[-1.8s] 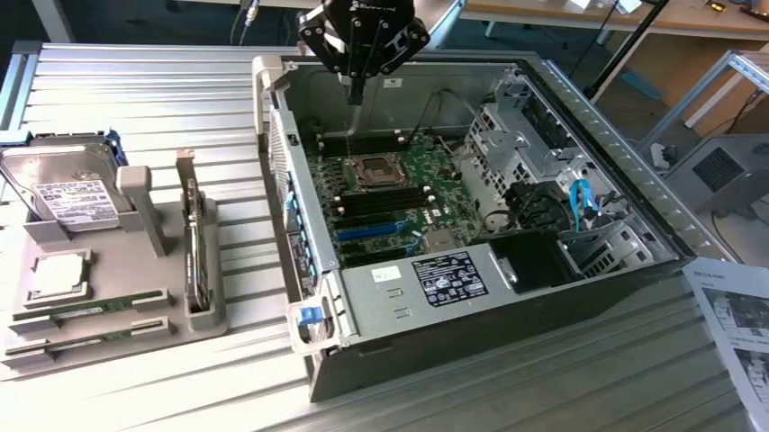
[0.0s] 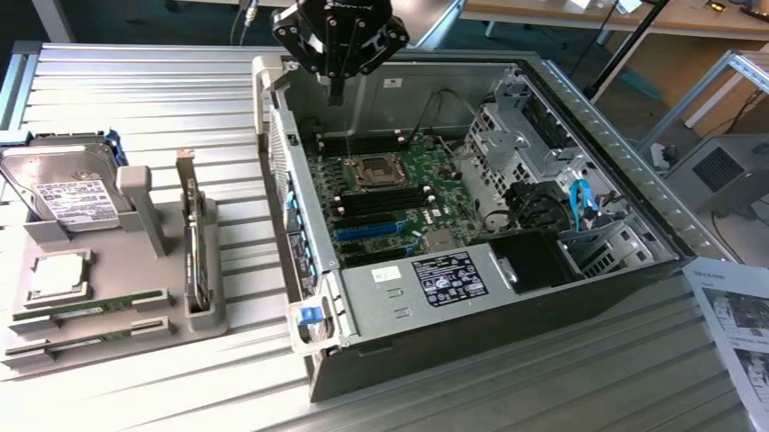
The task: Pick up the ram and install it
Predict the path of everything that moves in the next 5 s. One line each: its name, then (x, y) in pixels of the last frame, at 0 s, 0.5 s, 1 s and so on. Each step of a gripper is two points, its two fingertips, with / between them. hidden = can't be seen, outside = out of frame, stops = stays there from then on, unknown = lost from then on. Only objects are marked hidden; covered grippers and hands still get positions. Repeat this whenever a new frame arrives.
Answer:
gripper: (334, 103)/(333, 103) (325, 103)/(325, 103) (317, 104)/(316, 104) (307, 104)/(307, 104) (296, 105)/(295, 105) (281, 106)/(281, 106) (264, 107)/(264, 107) (249, 108)/(248, 108) (234, 109)/(233, 109) (218, 110)/(218, 110) (201, 111)/(201, 111)

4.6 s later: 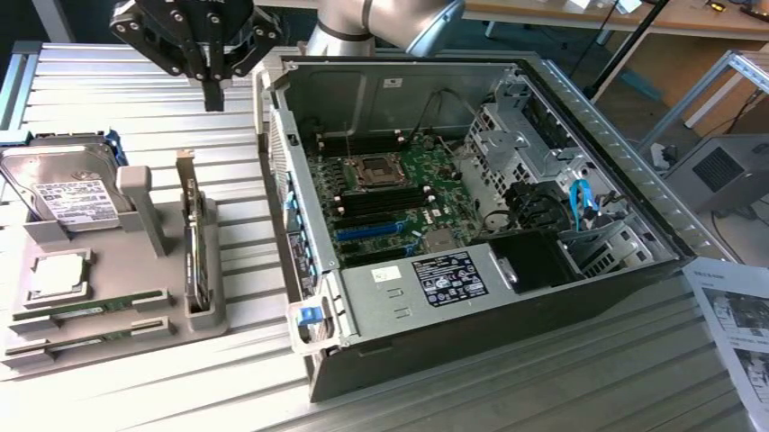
gripper: (215, 110)/(215, 110) (198, 112)/(197, 112) (182, 113)/(182, 113) (165, 114)/(164, 114) (146, 116)/(145, 116) (130, 117)/(129, 117) (112, 119)/(111, 119) (101, 120)/(100, 120) (100, 122)/(99, 122) (99, 130)/(98, 130) (98, 138)/(97, 138)

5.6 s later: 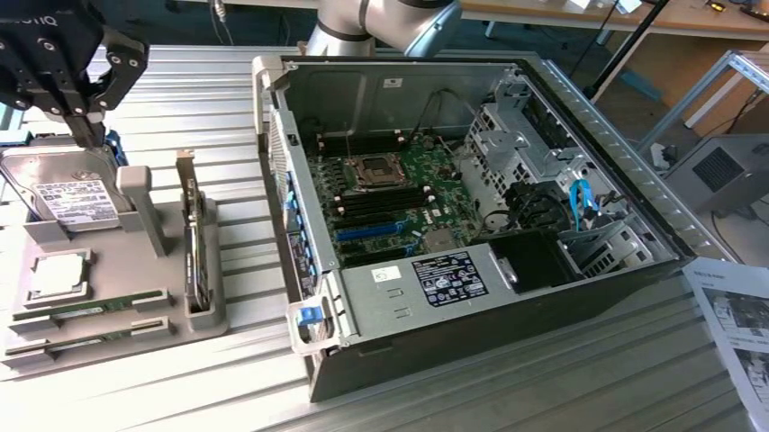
gripper: (97, 147)/(96, 147) (95, 153)/(94, 153) (89, 157)/(89, 157) (89, 157)/(88, 157) (85, 157)/(84, 157) (81, 158)/(80, 158) (81, 158)/(80, 158) (81, 158)/(80, 158) (80, 161)/(79, 161) (79, 167)/(78, 168) (77, 173)/(77, 173)

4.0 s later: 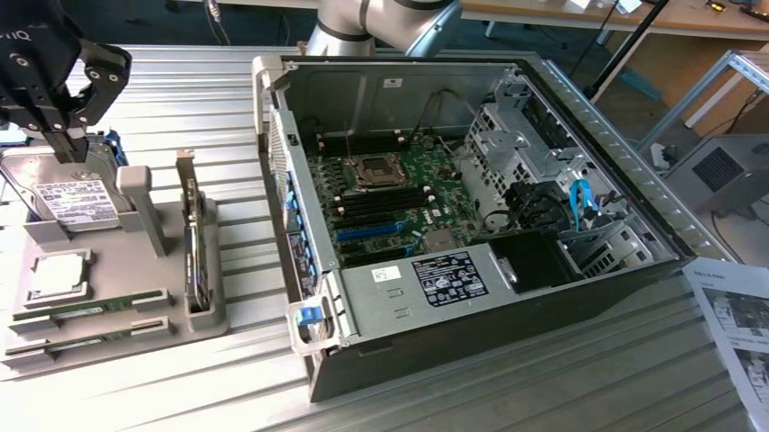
gripper: (80, 161)/(79, 161) (79, 167)/(78, 168) (77, 173)/(77, 173) (76, 179)/(75, 179) (73, 186)/(73, 186) (72, 192)/(71, 192) (69, 199)/(68, 199) (66, 204)/(65, 204) stops

